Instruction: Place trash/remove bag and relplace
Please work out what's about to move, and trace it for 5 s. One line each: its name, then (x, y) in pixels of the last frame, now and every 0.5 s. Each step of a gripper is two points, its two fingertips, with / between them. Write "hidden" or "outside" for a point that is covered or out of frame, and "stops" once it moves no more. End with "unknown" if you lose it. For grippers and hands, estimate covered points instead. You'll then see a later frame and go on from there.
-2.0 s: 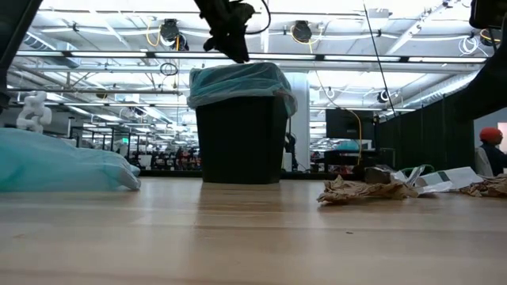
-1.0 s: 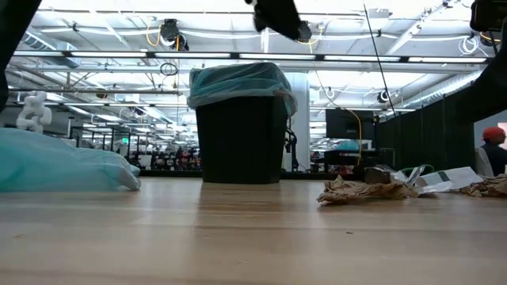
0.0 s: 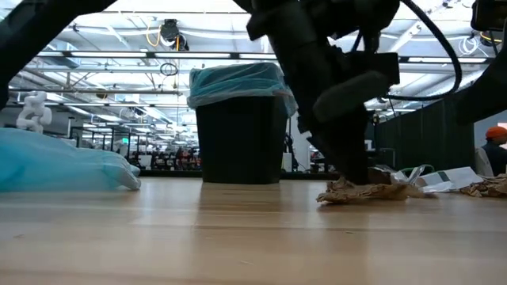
crumpled brown paper: (369, 190) (328, 128) (288, 66) (254, 22) (250, 45) hidden hidden hidden hidden hidden hidden
brown cardboard piece: (386, 181) (386, 181) (386, 181) (386, 181) (386, 181) (386, 181) (386, 181) (386, 181) (386, 181) (386, 181) (400, 175)
folded white and grey wrapper: (420, 183) (420, 183) (420, 183) (420, 183) (420, 183) (420, 183) (420, 183) (420, 183) (420, 183) (420, 183) (452, 186)
robot's left gripper: (354, 185)/(362, 189) (348, 177)/(349, 177) outside (250, 28)/(250, 27) (243, 47)/(248, 45) (236, 49)/(241, 46) (225, 23)/(228, 17) (174, 71)/(173, 62) (174, 87)/(172, 82) (180, 79)/(179, 72) (181, 78)/(179, 71)
robot's right gripper: (457, 110)/(457, 121) (459, 109)/(459, 120) (461, 112)/(462, 123) (460, 114)/(461, 123) (460, 112)/(461, 123) (461, 114)/(461, 124) (463, 112)/(464, 124) (433, 117)/(436, 125) (379, 158)/(381, 157) (378, 159)/(382, 160) (387, 179)/(391, 178)

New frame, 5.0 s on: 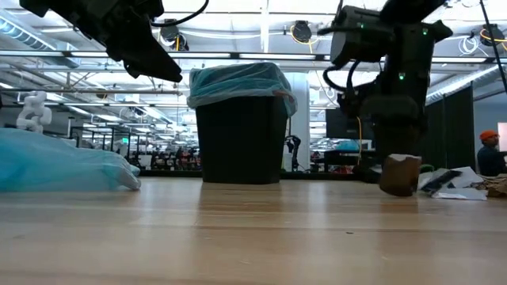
brown cardboard piece: (400, 175) (402, 175) (404, 175) (397, 161) (375, 127) (353, 93) hidden hidden hidden hidden hidden
robot's left gripper: (181, 78)/(179, 71) (181, 77)/(180, 70) (181, 77)/(180, 70) (181, 77)/(180, 70) (182, 77)/(180, 70) (183, 76)/(182, 69) (188, 72)/(188, 66) (203, 81)/(202, 77) (209, 74)/(208, 72) stops
robot's right gripper: (387, 179)/(391, 178) (386, 170)/(386, 170) (391, 126)/(391, 127) (405, 122)/(398, 132) (416, 185)/(410, 183) (388, 129)/(388, 129) (272, 10)/(272, 10) (243, 28)/(243, 28) (224, 55)/(229, 59) (273, 46)/(279, 51) (376, 54)/(381, 56)

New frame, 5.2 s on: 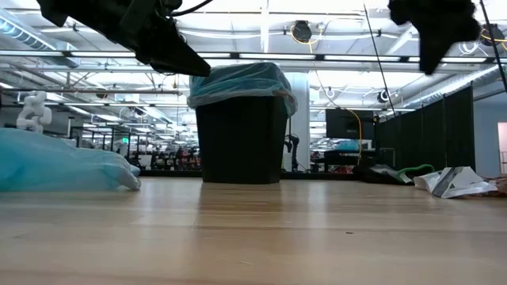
white paper scrap with dark stripe: (446, 180) (446, 180) (446, 180) (446, 180) (430, 180) (383, 180) (372, 180) (372, 180) (357, 182) (327, 157) (309, 59)
robot's right gripper: (421, 72)/(427, 76) (467, 130)/(481, 133) (441, 138)/(476, 141) (446, 166)/(490, 164) (420, 181)/(453, 182) (423, 178)/(424, 178) (403, 165)/(403, 165) (369, 152)/(383, 158) (368, 180)/(391, 186) (332, 155)/(332, 155) (317, 45)/(317, 45)

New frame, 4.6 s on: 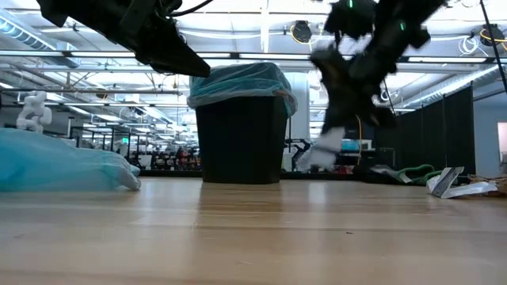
white paper scrap with dark stripe: (321, 150) (306, 36) hidden hidden hidden hidden hidden hidden hidden hidden hidden
folded white and grey wrapper: (458, 184) (458, 184) (458, 184) (458, 184) (458, 184) (458, 184) (450, 183) (436, 152) (383, 28) (284, 17) hidden
robot's left gripper: (209, 73)/(209, 69) (209, 73)/(209, 69) (224, 33)/(223, 23) (224, 33)/(222, 23) (221, 42)/(219, 33) stops
robot's right gripper: (323, 136)/(323, 136) (310, 25)/(310, 25) (264, 35)/(264, 35) (250, 60)/(253, 63) (295, 33)/(302, 41) (420, 80)/(432, 82) (437, 170)/(455, 176) (439, 166)/(439, 166) (378, 16)/(378, 16) (269, 22)/(269, 22) (235, 85)/(235, 85)

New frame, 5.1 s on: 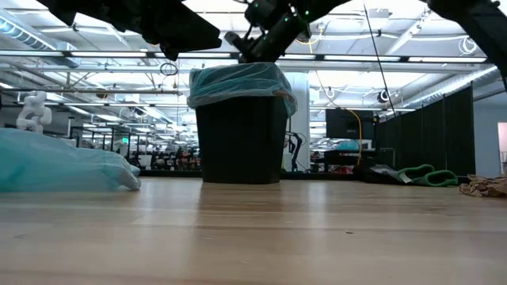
crumpled brown paper: (486, 186) (486, 186) (486, 186) (486, 186) (486, 186) (485, 185) (441, 122) (376, 49) (294, 15) hidden hidden
robot's right gripper: (232, 90)/(233, 91) (233, 63)/(241, 74) (307, 29)/(316, 36) (395, 48)/(407, 53) (469, 152)/(492, 154) (468, 192)/(501, 197) (460, 168)/(461, 168) (370, 42)/(370, 42) (275, 26)/(275, 26) (245, 78)/(245, 78) (242, 72)/(250, 78)

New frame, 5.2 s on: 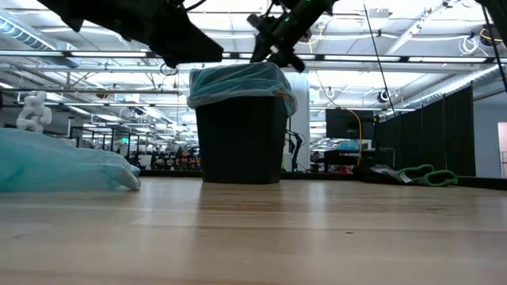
black trash bin: (241, 125) (241, 125) (241, 125) (241, 125) (241, 125) (241, 125) (241, 125) (241, 125) (241, 124) (245, 121) (264, 116)
translucent blue bin liner: (242, 87) (242, 87) (242, 87) (242, 87) (242, 87) (242, 87) (242, 87) (242, 87) (241, 84) (245, 76) (261, 52)
robot's left gripper: (222, 57)/(223, 50) (216, 73)/(217, 68) (216, 71)/(217, 64) (216, 81)/(219, 77) (157, 45)/(161, 34) (148, 56)/(153, 44) (151, 67)/(158, 56) (157, 79)/(165, 69) (160, 84)/(168, 73) (164, 82)/(172, 72) (194, 87)/(198, 80)
robot's right gripper: (248, 69)/(258, 76) (322, 30)/(333, 35) (391, 88)/(404, 93) (377, 131)/(385, 150) (327, 89)/(337, 112) (285, 65)/(291, 83) (286, 85)/(292, 97) (280, 94)/(284, 104) (272, 90)/(272, 91) (288, 60)/(288, 60) (289, 5)/(289, 5)

